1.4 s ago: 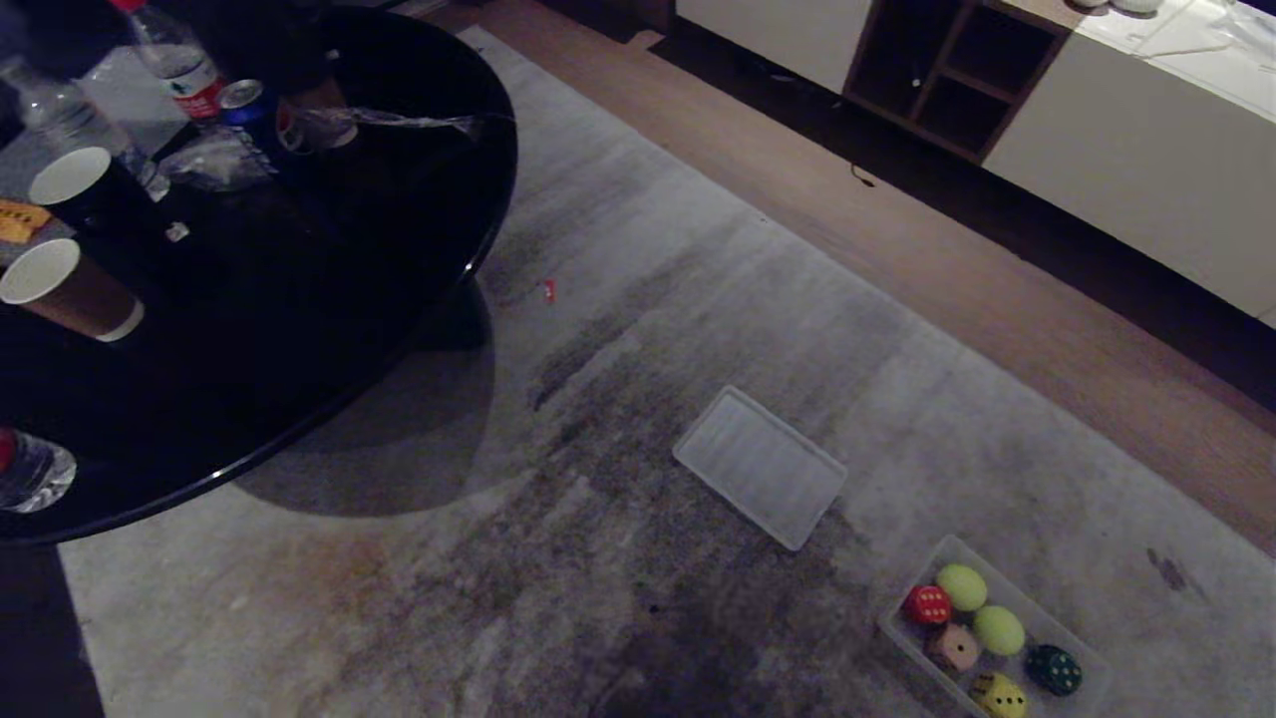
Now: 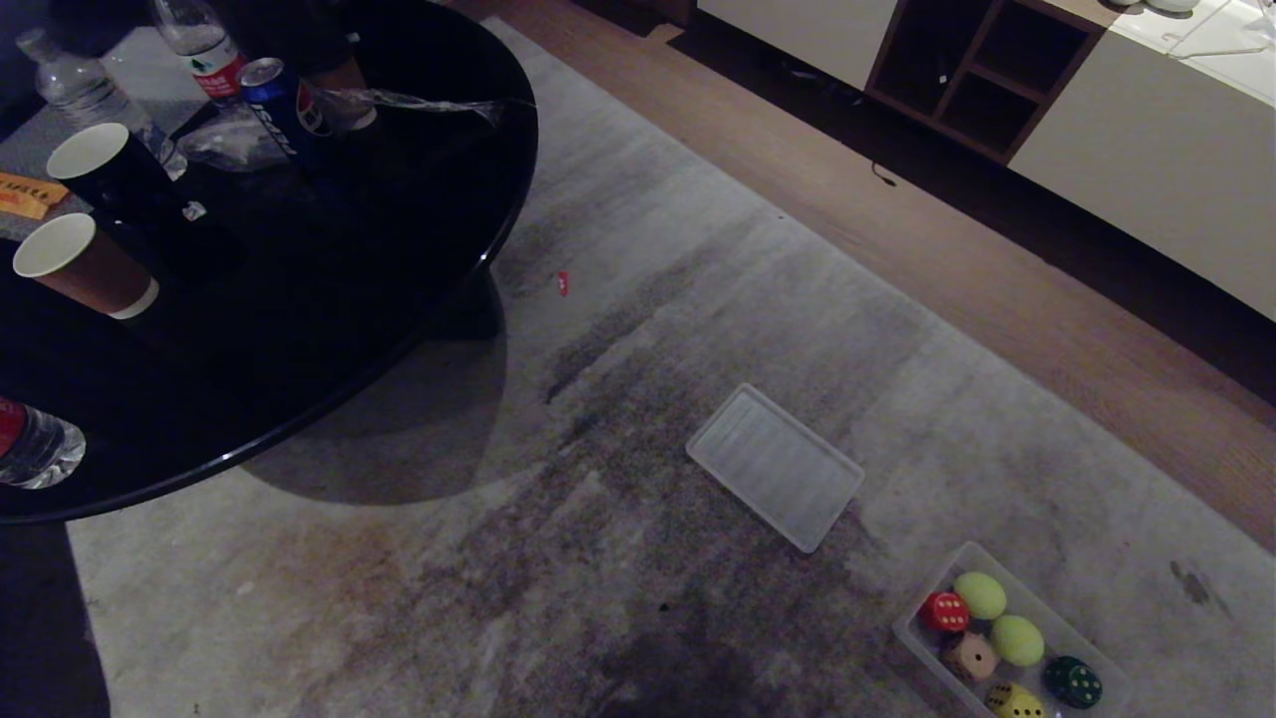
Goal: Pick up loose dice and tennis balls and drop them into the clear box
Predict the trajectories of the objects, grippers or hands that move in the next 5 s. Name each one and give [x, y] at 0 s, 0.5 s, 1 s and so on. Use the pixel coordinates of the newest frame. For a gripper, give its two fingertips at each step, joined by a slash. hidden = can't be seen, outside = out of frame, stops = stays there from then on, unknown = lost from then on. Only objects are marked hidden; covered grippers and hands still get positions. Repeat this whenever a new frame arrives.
translucent plastic lid: [776, 467] [781, 445] [786, 423] [792, 399] [803, 372] [814, 347] [823, 330] [831, 312] [845, 310] [860, 310] [875, 309]

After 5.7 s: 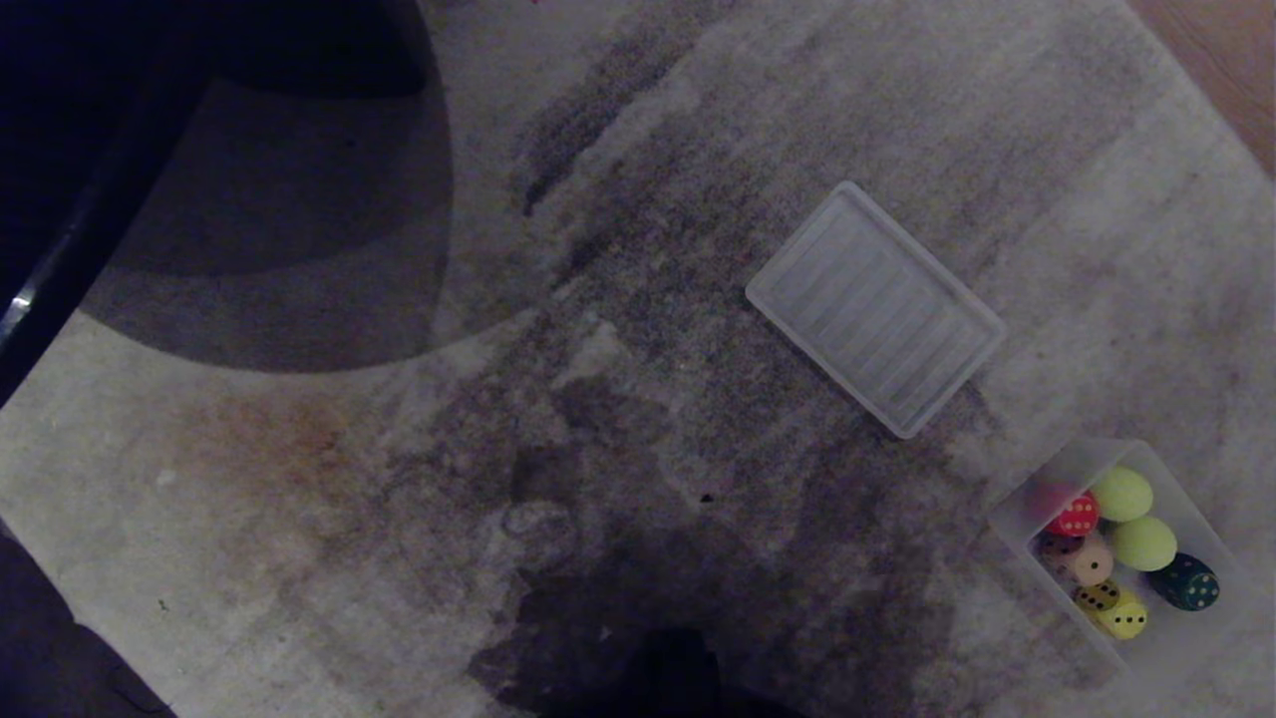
translucent plastic lid: [875, 309] [875, 309] [875, 309] [875, 309] [876, 312] [879, 323] [900, 347] [946, 393] [1017, 519] [1076, 665] [1100, 716]
robot's right gripper: outside [1099, 429]/[1101, 430] [989, 401]/[1037, 423] [956, 370]/[1012, 410] [943, 385]/[989, 417] [960, 402]/[961, 403] [986, 398]/[988, 398] [1068, 441]/[1070, 441] [1199, 564]/[1201, 565] outside outside

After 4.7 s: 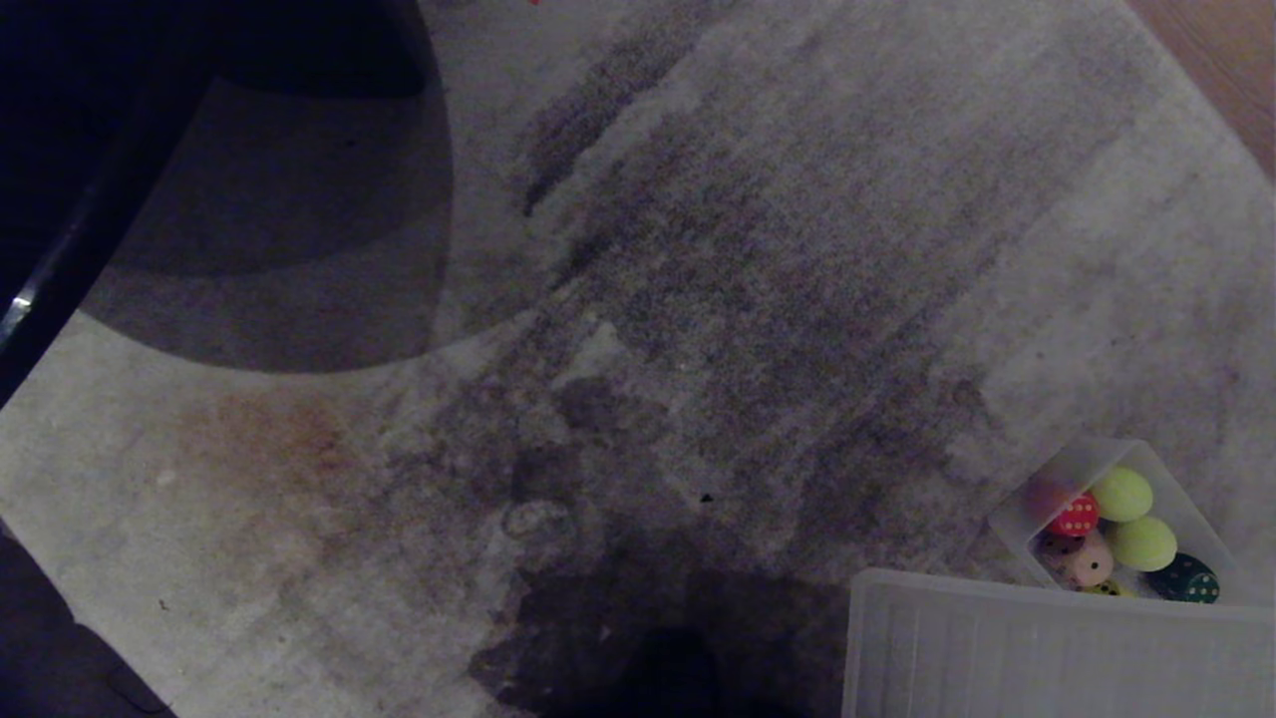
translucent plastic lid: [1093, 716] [1106, 716] [1114, 716] [1114, 716] [1116, 716] [1111, 716] [1107, 716] [1107, 716] [1108, 716] [1109, 657] [1109, 527]

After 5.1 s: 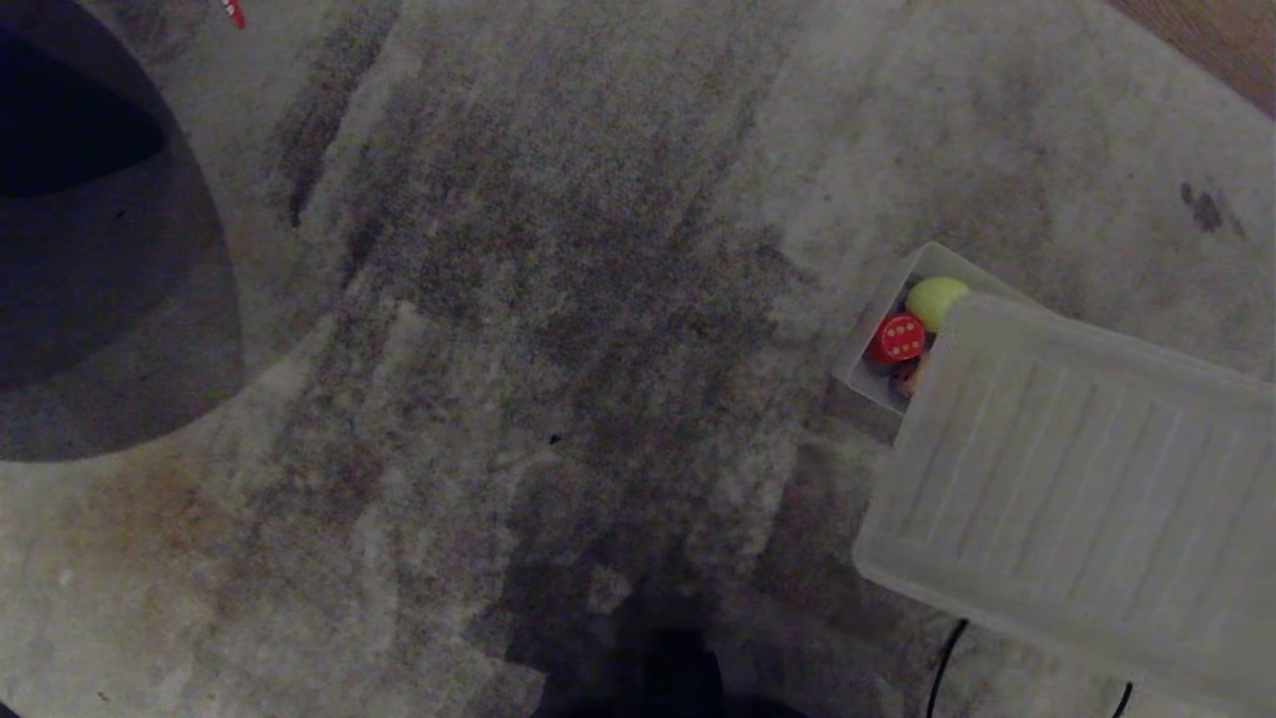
translucent plastic lid: [1109, 493] [1035, 394] [993, 361] [996, 379] [1012, 374] [1006, 378] [993, 370] stops
robot's right gripper: outside [1173, 469]/[1175, 470] [1112, 435]/[1113, 435] [1107, 457]/[1108, 458] [1127, 447]/[1128, 448] [1113, 457]/[1114, 458] [1084, 448]/[1126, 469] [1084, 446]/[1146, 482] [1147, 477]/[1173, 489] [1223, 639]/[1225, 639] outside

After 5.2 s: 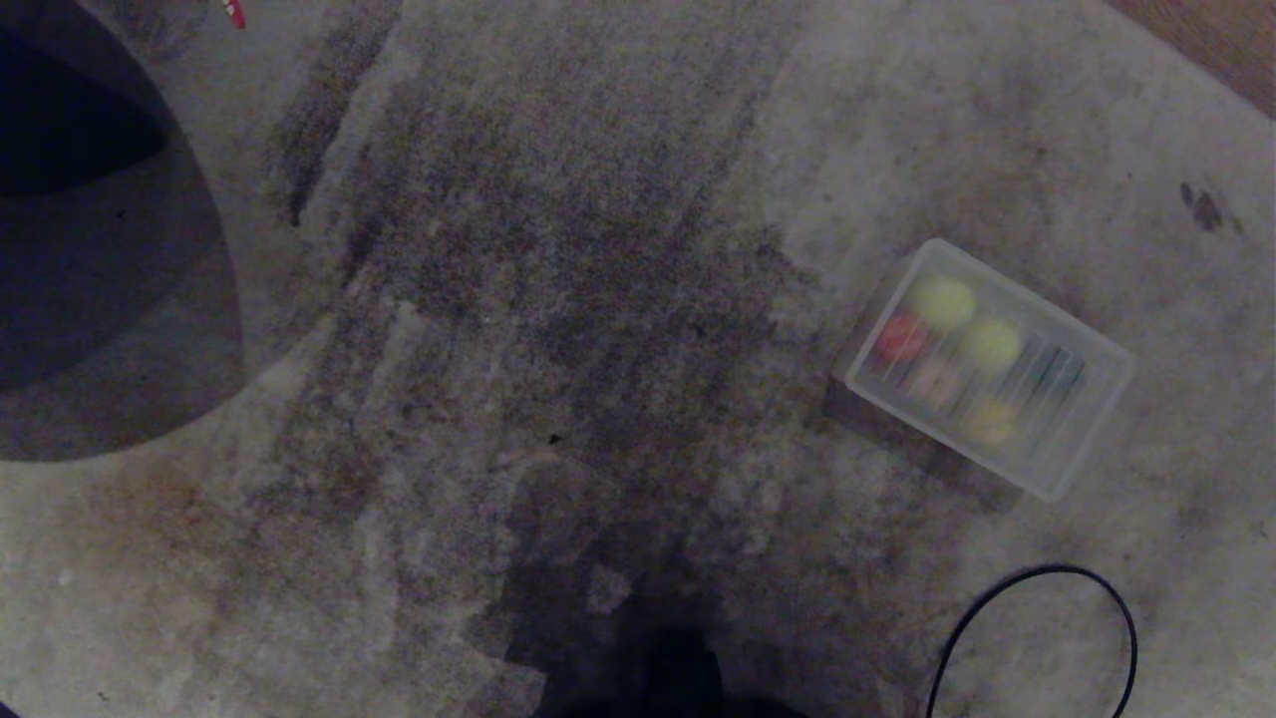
translucent plastic lid: [991, 369] [991, 369] [987, 372] [967, 385] [940, 408] [920, 431] [902, 455] [888, 479] [877, 503] [868, 528] [862, 554]

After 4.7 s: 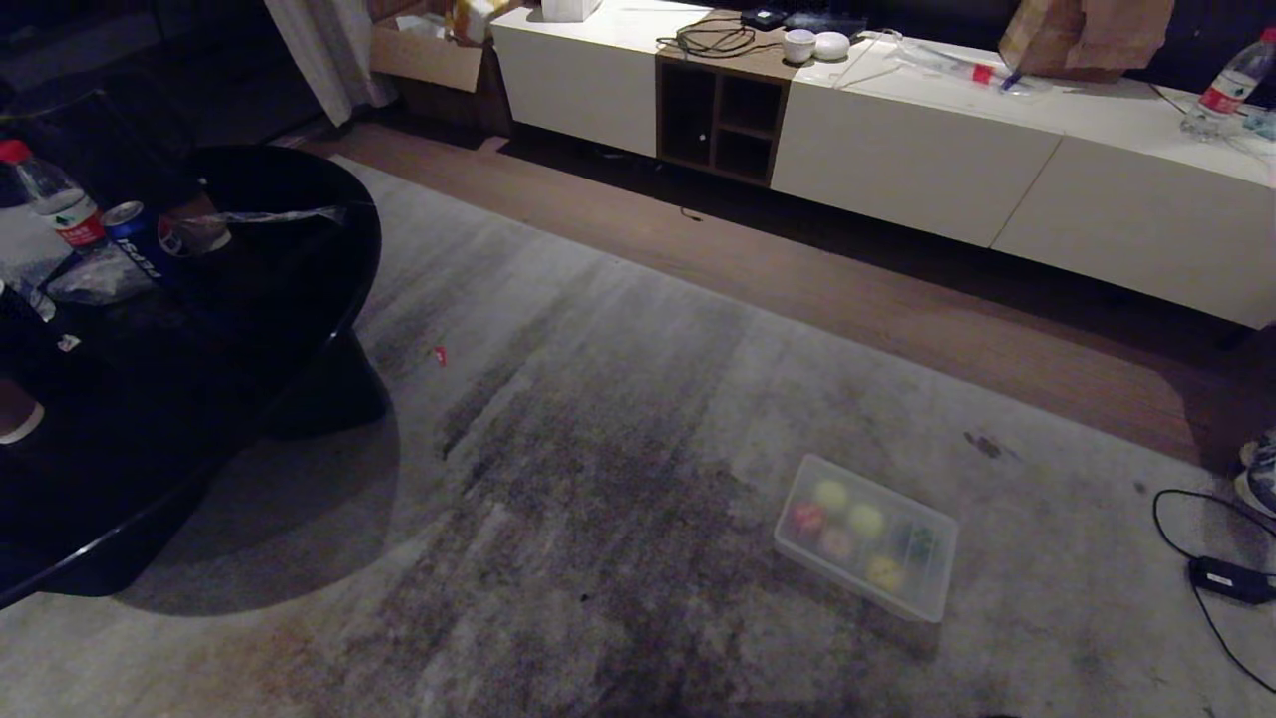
translucent plastic lid: [865, 536] [860, 563] [856, 591] [853, 610] [894, 634] [1005, 682] [1087, 716] hidden hidden hidden hidden

